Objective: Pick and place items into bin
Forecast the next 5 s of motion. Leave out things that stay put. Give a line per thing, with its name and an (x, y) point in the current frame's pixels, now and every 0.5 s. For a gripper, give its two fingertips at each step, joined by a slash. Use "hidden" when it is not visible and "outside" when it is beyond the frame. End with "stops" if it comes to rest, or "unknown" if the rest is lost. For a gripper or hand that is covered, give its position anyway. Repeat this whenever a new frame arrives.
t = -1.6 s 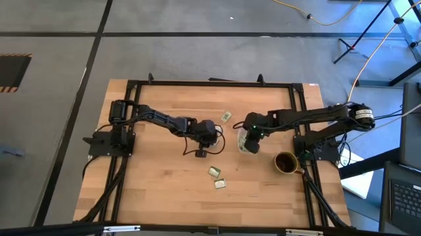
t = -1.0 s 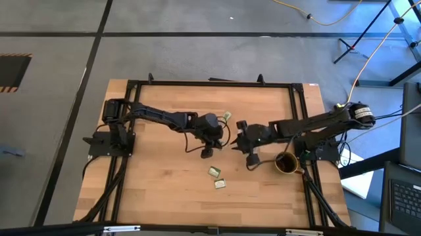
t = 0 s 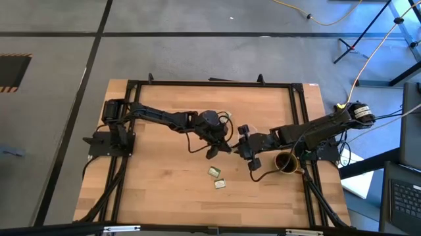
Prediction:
green and white packet: (214, 172) (214, 172) (214, 172) (214, 172) (214, 172) (214, 172) (214, 172) (214, 172) (217, 156) (224, 135) (225, 135)
robot's left gripper: (231, 151)/(231, 151) (231, 150)/(231, 150) (231, 147)/(231, 148) (231, 146)/(230, 149) (224, 152)/(222, 156) (218, 165)/(215, 170) (214, 166)/(212, 169) (213, 167)/(212, 168) (216, 152)/(216, 152) (223, 131)/(223, 131) (223, 129)/(223, 129)
robot's right gripper: (233, 152)/(232, 148) (235, 146)/(234, 146) (234, 146)/(234, 146) (237, 146)/(237, 146) (243, 144)/(243, 144) (242, 144)/(242, 144) (242, 144)/(242, 144) (242, 144)/(242, 144) (237, 145)/(237, 145) (233, 146)/(234, 138) (230, 142)/(233, 134)

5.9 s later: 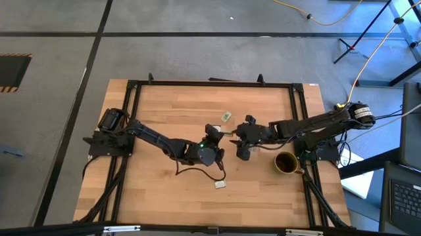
green and white packet: (227, 134) (228, 137) (232, 139) (238, 142) (245, 145) (244, 145) (244, 145) (244, 145) (244, 145) (244, 145) hidden
green and white packet: (216, 128) (216, 128) hidden hidden hidden hidden (216, 128) (216, 129) (218, 128) (222, 128) (225, 130)
robot's left gripper: (224, 133)/(224, 133) (224, 133)/(224, 133) (224, 133)/(224, 134) (223, 142)/(223, 147) (220, 133)/(220, 136) (220, 131)/(220, 133) (216, 127)/(216, 129) (215, 130)/(215, 130) (214, 130)/(214, 130) (218, 126)/(218, 126) (224, 133)/(224, 133)
robot's right gripper: (230, 141)/(232, 133) (229, 142)/(229, 140) (230, 141)/(230, 141) (248, 144)/(248, 144) (249, 146)/(249, 146) (248, 145)/(249, 144) (248, 146)/(249, 143) (247, 146)/(248, 142) (243, 145)/(244, 142) (241, 144)/(242, 141) (237, 139)/(238, 135)

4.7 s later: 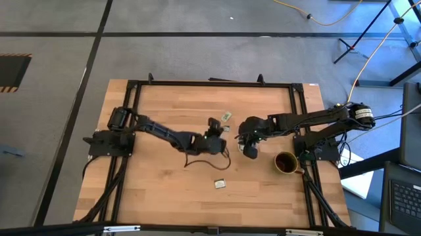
green and white packet: (224, 128) (225, 131) (225, 131) (226, 131) (231, 133) (239, 139) (245, 145) (244, 144) stops
robot's left gripper: (223, 129)/(223, 129) (224, 132)/(224, 132) (224, 131)/(224, 131) (226, 131)/(226, 131) (227, 133)/(226, 135) (228, 136)/(227, 140) (229, 127)/(229, 129) (229, 119)/(229, 121) (230, 118)/(230, 120) (233, 119)/(233, 121) (227, 120)/(227, 122)
robot's right gripper: (239, 144)/(239, 140) (235, 138)/(235, 134) (230, 136)/(230, 132) (228, 134)/(228, 131) (230, 134)/(230, 134) (248, 144)/(248, 144) (249, 147)/(249, 147) (247, 144)/(248, 142) (248, 133)/(249, 132) stops

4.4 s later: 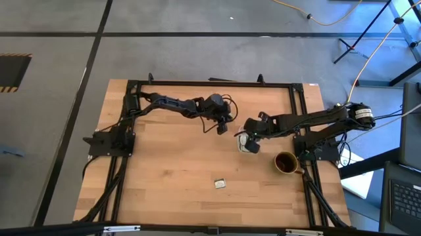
green and white packet: hidden hidden hidden hidden (226, 123) hidden hidden hidden (223, 133) (224, 134) (228, 137)
robot's left gripper: (232, 119)/(233, 121) (227, 120)/(228, 121) (224, 122)/(224, 122) (224, 125)/(224, 125) (221, 138)/(221, 138) (224, 137)/(224, 137) (221, 135)/(221, 137) (220, 136)/(220, 138) (218, 137)/(218, 137) (221, 136)/(221, 136) (224, 138)/(224, 138)
robot's right gripper: (248, 133)/(249, 132) (248, 133)/(249, 132) (248, 133)/(249, 132) (248, 133)/(249, 132) (249, 133)/(249, 132) (245, 138)/(245, 136) (244, 139)/(245, 137) (244, 139)/(245, 137) (244, 139)/(245, 137) (243, 140)/(243, 138) (237, 145)/(237, 144)

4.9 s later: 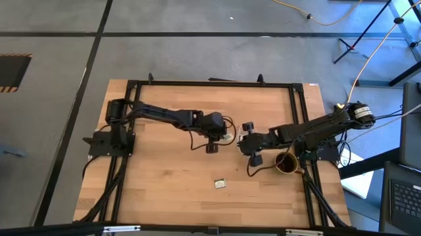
green and white packet: (227, 137) (230, 139) (233, 141) (235, 139) hidden hidden (245, 142) (245, 141) (244, 140) hidden hidden
robot's left gripper: (223, 138)/(223, 138) (225, 144)/(225, 144) (229, 143)/(229, 143) (229, 141)/(229, 141) (225, 139)/(224, 142) (222, 153)/(220, 156) (221, 155)/(219, 158) (222, 159)/(219, 163) (222, 174)/(220, 177) (226, 178)/(224, 181) (223, 180)/(222, 181)
robot's right gripper: (238, 145)/(237, 144) (237, 148)/(236, 141) (235, 145)/(235, 138) (236, 142)/(236, 141) (243, 142)/(243, 142) (247, 147)/(247, 146) (249, 147)/(249, 147) (248, 144)/(250, 141) (243, 138)/(246, 133) stops

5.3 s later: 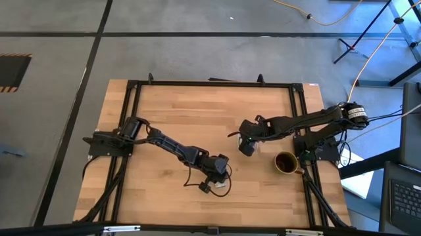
green and white packet: (220, 184) (218, 184) (217, 184) (215, 184) (213, 181) (214, 172) hidden hidden hidden hidden (243, 143)
robot's left gripper: (222, 180)/(222, 180) (220, 181)/(219, 182) (218, 180)/(217, 182) (217, 182)/(217, 182) (218, 181)/(218, 181) (225, 163)/(225, 163) (227, 143)/(227, 143) (229, 140)/(229, 140) (230, 141)/(230, 141) (227, 143)/(227, 146) (217, 140)/(217, 144)
robot's right gripper: (243, 138)/(246, 133) (243, 138)/(246, 133) (243, 138)/(246, 133) (243, 138)/(246, 133) (243, 138)/(246, 133) (243, 141)/(245, 136) (236, 150)/(236, 144) (230, 147)/(231, 141) (230, 146)/(230, 144) (232, 146)/(232, 146) (250, 147)/(250, 147)

